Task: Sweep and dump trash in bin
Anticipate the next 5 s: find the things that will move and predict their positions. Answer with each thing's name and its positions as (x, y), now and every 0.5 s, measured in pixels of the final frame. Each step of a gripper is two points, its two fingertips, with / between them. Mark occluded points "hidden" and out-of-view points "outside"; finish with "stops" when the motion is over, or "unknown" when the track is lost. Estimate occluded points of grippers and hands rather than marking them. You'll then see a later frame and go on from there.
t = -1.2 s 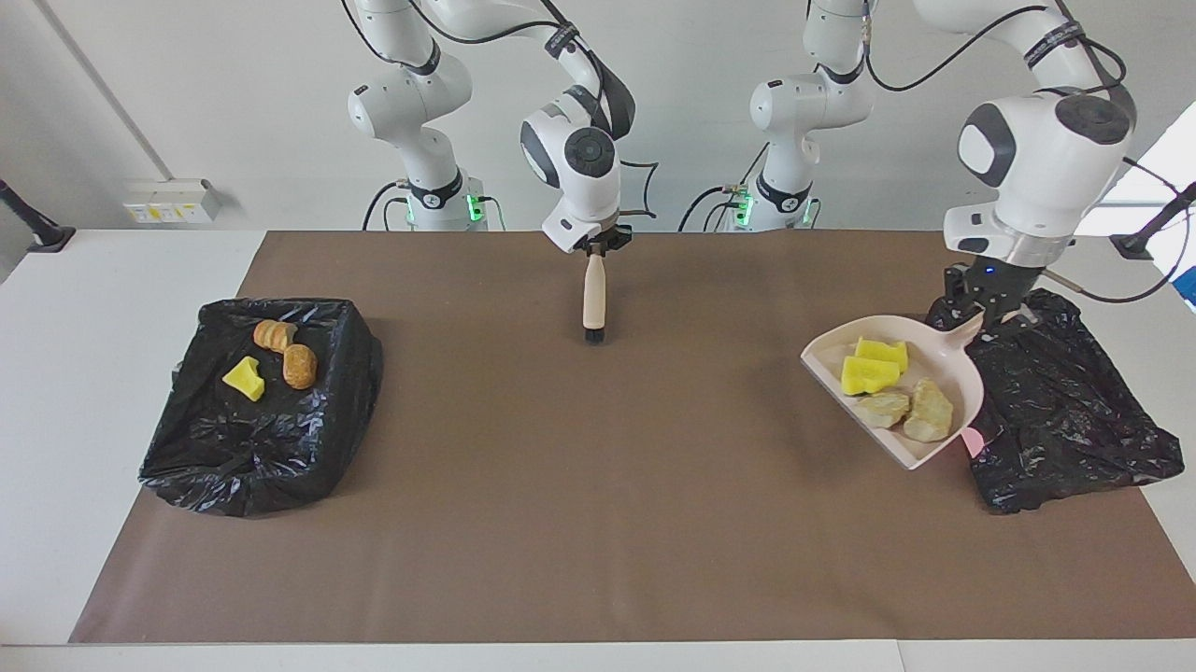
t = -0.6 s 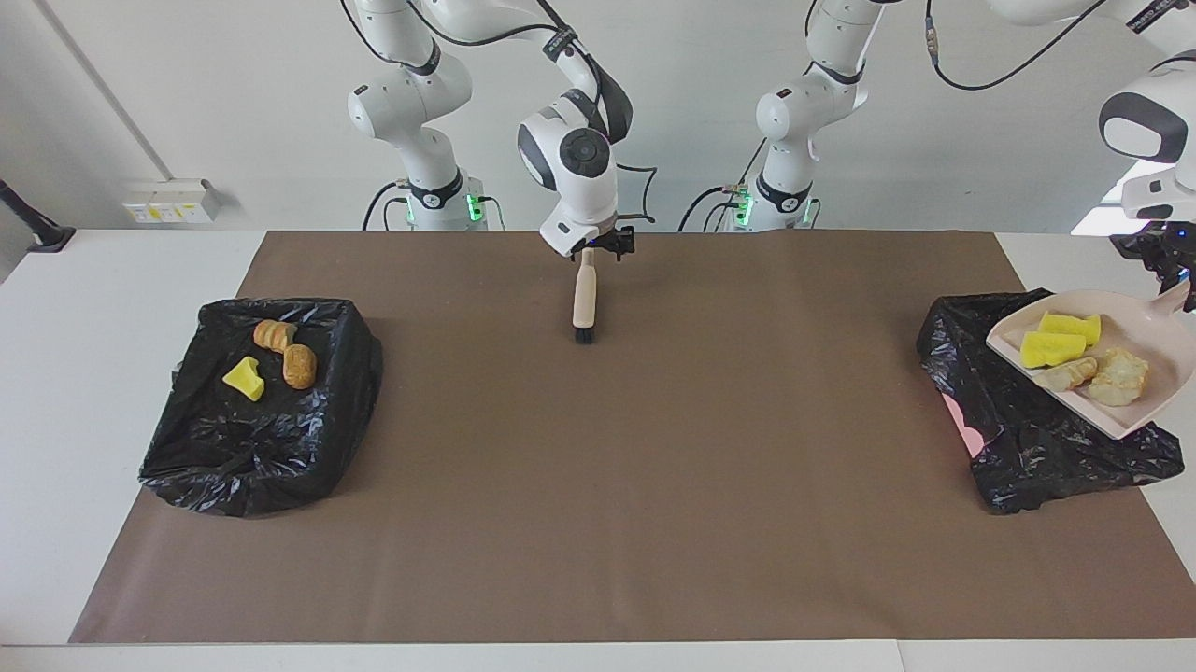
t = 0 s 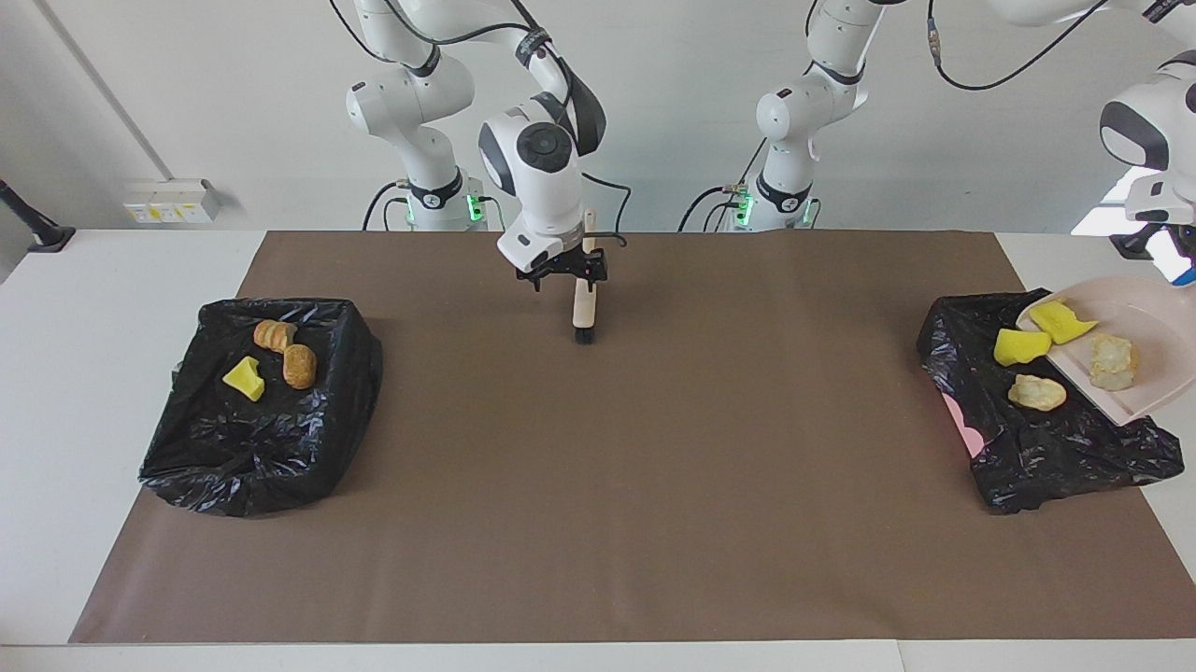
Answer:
pink dustpan: (1121, 342) (1134, 323) (1098, 315) (1005, 338) (881, 385) (758, 420) (650, 443) (602, 458) stops
bread chunk with golden crust: (1112, 362) (1050, 358) (1042, 358) stops
robot's left gripper: outside outside outside (1075, 277)/(1092, 291) (919, 319)/(937, 329) (769, 353)/(788, 358) (654, 367)/(672, 369) (603, 387)/(621, 388) (590, 390)/(607, 391) (587, 389)/(606, 389) (590, 384)/(641, 384)
robot's right gripper: (513, 304)/(564, 306) (464, 306)/(522, 311) (392, 268)/(454, 275) (339, 241)/(401, 253) (274, 233)/(334, 239) (265, 235)/(329, 239) stops

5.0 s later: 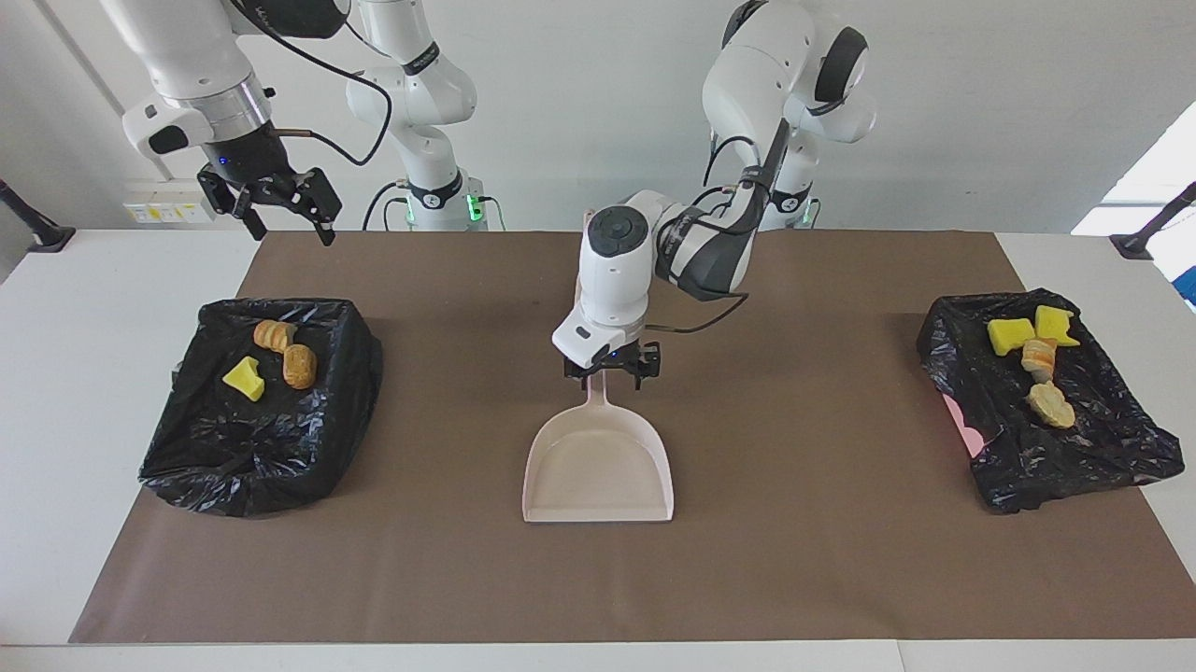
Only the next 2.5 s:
robot's left gripper: (591, 384)/(642, 383) (716, 333)/(776, 336) (871, 281)/(940, 288) (917, 223)/(991, 228) (930, 211)/(1004, 216) (927, 204)/(999, 208)

